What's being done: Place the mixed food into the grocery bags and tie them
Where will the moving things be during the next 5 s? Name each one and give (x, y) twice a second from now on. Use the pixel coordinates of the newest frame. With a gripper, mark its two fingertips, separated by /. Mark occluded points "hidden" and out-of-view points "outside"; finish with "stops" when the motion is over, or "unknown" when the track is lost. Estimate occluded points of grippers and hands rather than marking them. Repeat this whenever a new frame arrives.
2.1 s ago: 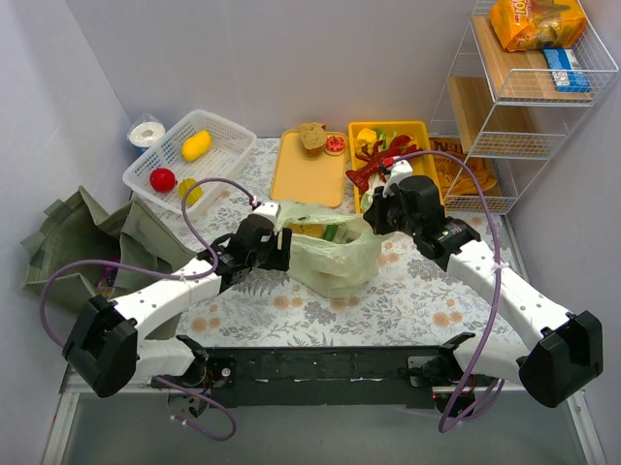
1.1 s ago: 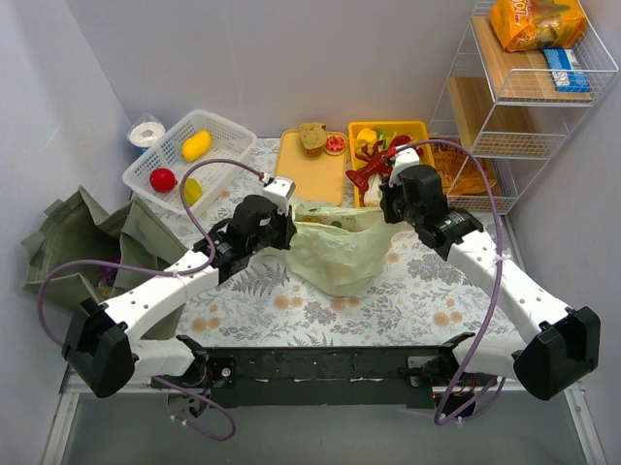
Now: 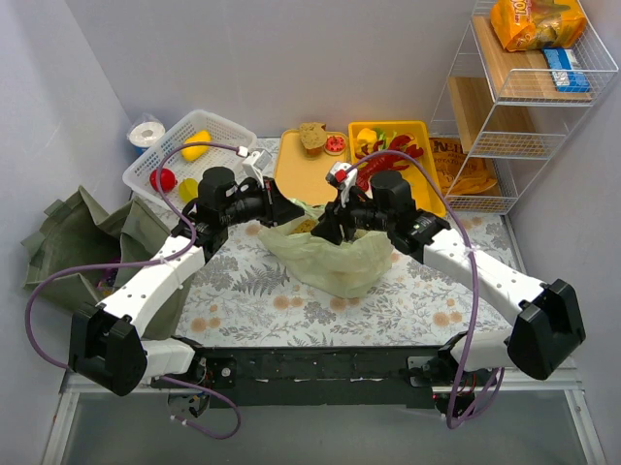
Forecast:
light green plastic bag: (331, 251) (331, 251) (331, 250) (335, 250) (341, 255) (344, 258) (348, 260) (348, 260) (349, 261) stops
robot's left gripper: (304, 211)/(304, 211) (303, 212)/(304, 212) (302, 211)/(305, 213) (283, 187)/(304, 206) (311, 189)/(318, 215) (331, 230)/(333, 254) (336, 237)/(343, 259) (340, 250)/(345, 262) (331, 246)/(331, 247) stops
robot's right gripper: (310, 231)/(317, 220) (300, 228)/(306, 219) (304, 217)/(304, 217) (319, 205)/(319, 205) (323, 211)/(323, 211) (320, 207)/(320, 207) (309, 207)/(309, 207) (313, 196)/(313, 196) (322, 193)/(342, 179) (349, 210)/(363, 200) (353, 224)/(369, 212)

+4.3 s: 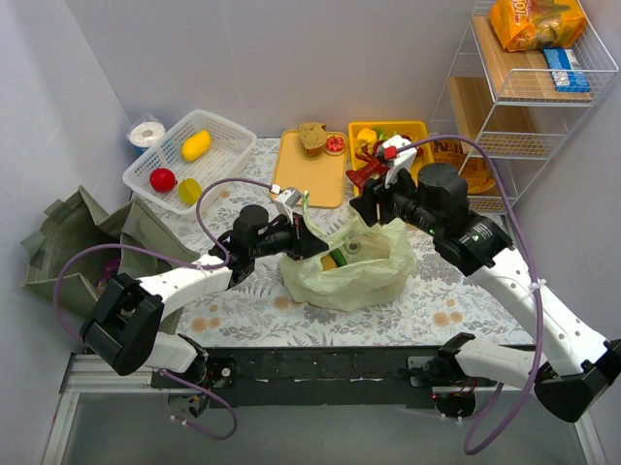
light green plastic bag: (348, 263) (349, 265) (346, 264) (336, 253) (325, 243) (346, 242) (348, 248) (345, 254) stops
robot's left gripper: (328, 246)/(329, 246) (328, 246)/(329, 246) (322, 241)/(323, 241) (278, 209)/(279, 209) (275, 214)/(275, 214) (313, 214)/(314, 215) (319, 220)/(320, 221) (332, 236)/(332, 236) (328, 240)/(329, 241) stops
robot's right gripper: (350, 200)/(367, 188) (350, 219)/(367, 207) (364, 223)/(364, 223) (401, 165)/(401, 165) (420, 190)/(420, 190) (409, 186)/(409, 186) (357, 206)/(357, 206) (326, 235)/(327, 231) (350, 242)/(360, 211) (358, 219)/(377, 181) (337, 218)/(350, 184)

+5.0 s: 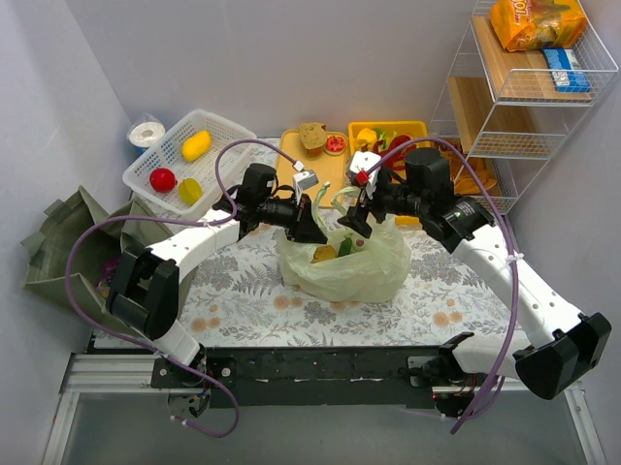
robot's left gripper: (327, 241)/(328, 241) (327, 241)/(328, 241) (327, 241)/(328, 241) (327, 241)/(328, 241) (327, 241)/(328, 241) (327, 240)/(327, 241) (330, 243)/(330, 244) (328, 248)/(332, 256) (328, 246)/(333, 257) (333, 242)/(335, 246) (332, 243)/(332, 244)
robot's right gripper: (337, 219)/(349, 185) (340, 248)/(351, 214) (360, 224)/(378, 192) (363, 229)/(378, 198) (363, 238)/(376, 207) (380, 219)/(384, 210) (347, 214)/(347, 214) (336, 245)/(336, 245) (338, 248)/(338, 248) (339, 254)/(339, 254) (348, 242)/(365, 216)

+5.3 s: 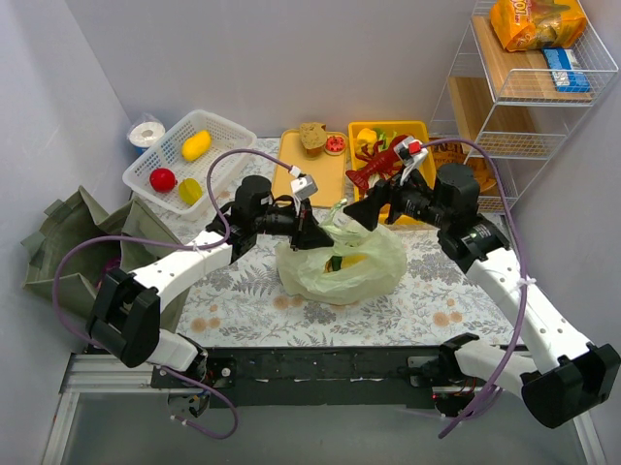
robot's left gripper: (334, 242)/(335, 243) (336, 243)/(337, 244) (335, 241)/(337, 245) (334, 230)/(338, 237) (340, 227)/(340, 228) (340, 226)/(340, 226) (330, 237)/(333, 239) (322, 241)/(330, 247) (331, 225)/(339, 232) (335, 244)/(342, 246) (341, 251)/(342, 251)
robot's right gripper: (344, 207)/(365, 192) (326, 211)/(341, 200) (334, 205)/(334, 205) (345, 204)/(345, 204) (347, 211)/(347, 211) (343, 240)/(343, 240) (343, 246)/(343, 246) (343, 250)/(343, 250) stops

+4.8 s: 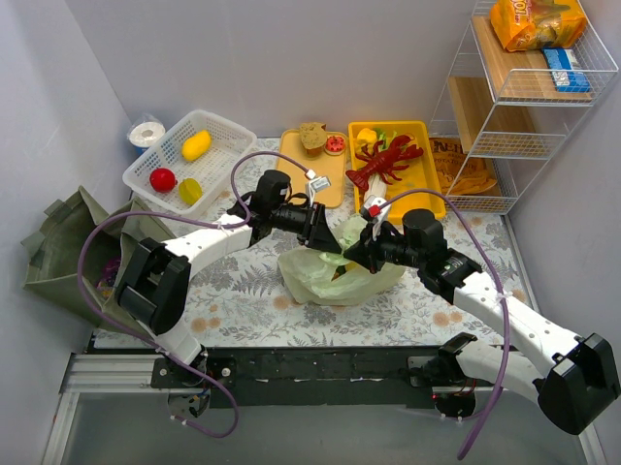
light green plastic bag: (340, 264) (340, 264) (340, 261) (339, 264) (337, 266) (337, 266) (337, 267) (337, 266) (335, 263) (328, 259) (321, 259)
robot's left gripper: (341, 250)/(342, 251) (340, 249)/(341, 249) (334, 231)/(335, 232) (332, 241)/(333, 242) (332, 247)/(332, 248) (330, 241)/(335, 247) (339, 247)/(346, 254) (344, 262)/(346, 263) (335, 242)/(335, 244) (322, 236)/(322, 237) (318, 231)/(318, 233)
robot's right gripper: (343, 253)/(343, 253) (345, 253)/(345, 253) (344, 242)/(344, 242) (346, 252)/(346, 252) (342, 255)/(342, 255) (347, 267)/(347, 267) (346, 267)/(346, 267) (346, 267)/(346, 267) (337, 254)/(351, 232) (329, 217)/(339, 190) (319, 236)/(317, 207)

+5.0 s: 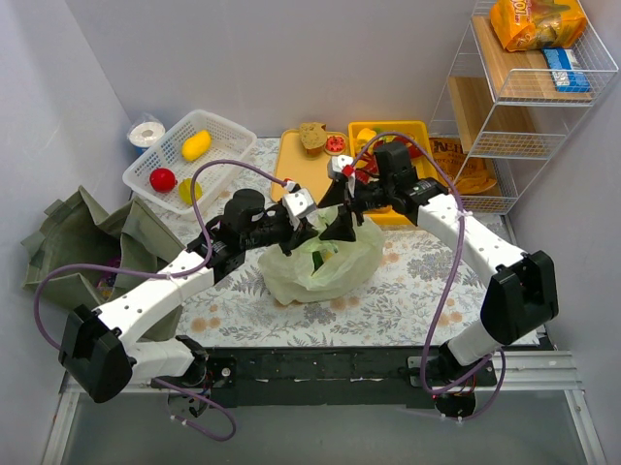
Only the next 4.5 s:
light green plastic bag: (321, 259) (320, 260) (320, 263) (334, 265) (344, 267) stops
robot's left gripper: (318, 231)/(318, 233) (316, 231)/(317, 233) (314, 229)/(315, 231) (329, 219)/(330, 221) (336, 232)/(336, 233) (332, 235)/(332, 237) (332, 235)/(333, 236) (332, 236)/(333, 238) (333, 238)/(333, 239) (331, 241)/(332, 243)
robot's right gripper: (319, 236)/(317, 207) (315, 247)/(310, 226) (315, 241)/(315, 241) (336, 227)/(336, 227) (341, 247)/(354, 230) (339, 244)/(343, 227) (328, 248)/(329, 240) (336, 248)/(337, 235) (337, 248)/(337, 239) (333, 249)/(333, 249)

